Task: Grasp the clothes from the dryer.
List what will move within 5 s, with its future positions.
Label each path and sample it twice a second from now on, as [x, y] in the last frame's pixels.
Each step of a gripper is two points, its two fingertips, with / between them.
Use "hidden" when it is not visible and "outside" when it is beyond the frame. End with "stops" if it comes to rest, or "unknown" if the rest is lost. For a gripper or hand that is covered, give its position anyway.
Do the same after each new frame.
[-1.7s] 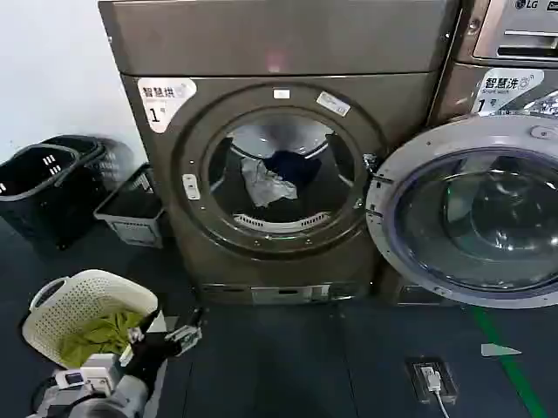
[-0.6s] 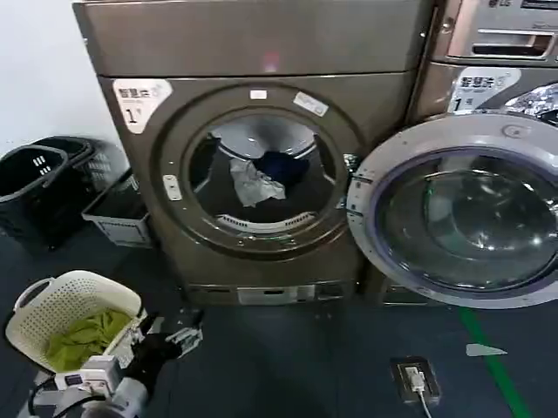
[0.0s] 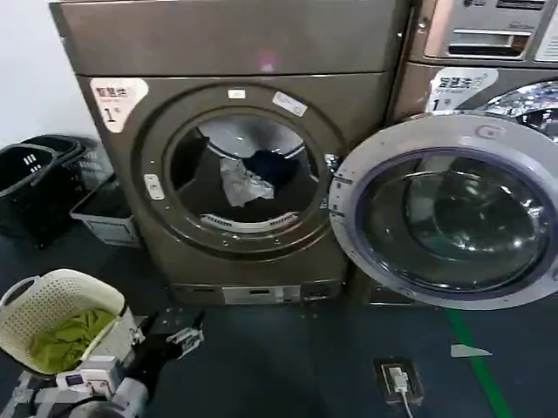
light grey garment: [243, 183] [232, 183] [222, 183] [219, 184] [215, 185] [214, 191] [213, 198] [212, 206] [212, 214] [212, 224] [212, 235]
black two-finger gripper: [157, 312]/[203, 311] [157, 311]/[204, 310] [158, 309]/[204, 308] [157, 302]/[204, 302] [157, 296]/[204, 295] [157, 294]/[204, 295] stops

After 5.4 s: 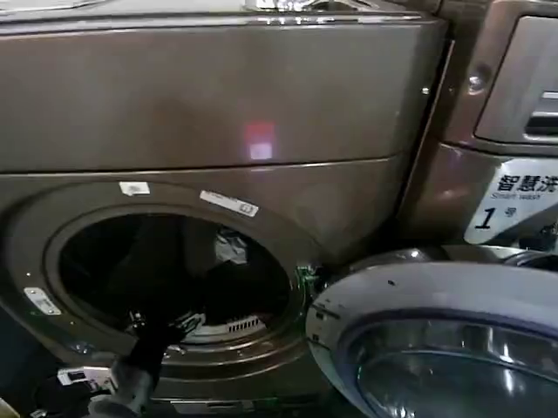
light grey garment: [212, 245] [208, 268] [201, 286] hidden hidden hidden hidden hidden hidden hidden hidden
black two-finger gripper: [155, 292]/[204, 292] [156, 292]/[204, 292] [158, 290]/[206, 291] [164, 285]/[210, 287] [179, 268]/[219, 271] [187, 254]/[223, 258] [191, 248]/[224, 252] [191, 248]/[222, 251] [189, 255]/[218, 259] [187, 265]/[215, 267] [187, 274]/[214, 277]

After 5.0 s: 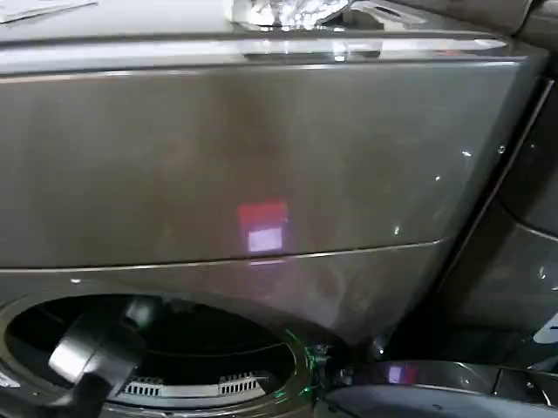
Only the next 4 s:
black two-finger gripper: [187, 274]/[214, 277] [191, 277]/[209, 279] [195, 279]/[205, 281] [197, 276]/[203, 277] [197, 270]/[203, 271] [199, 263]/[205, 264] [205, 255]/[211, 256] [211, 251]/[217, 252] [217, 251]/[223, 252]

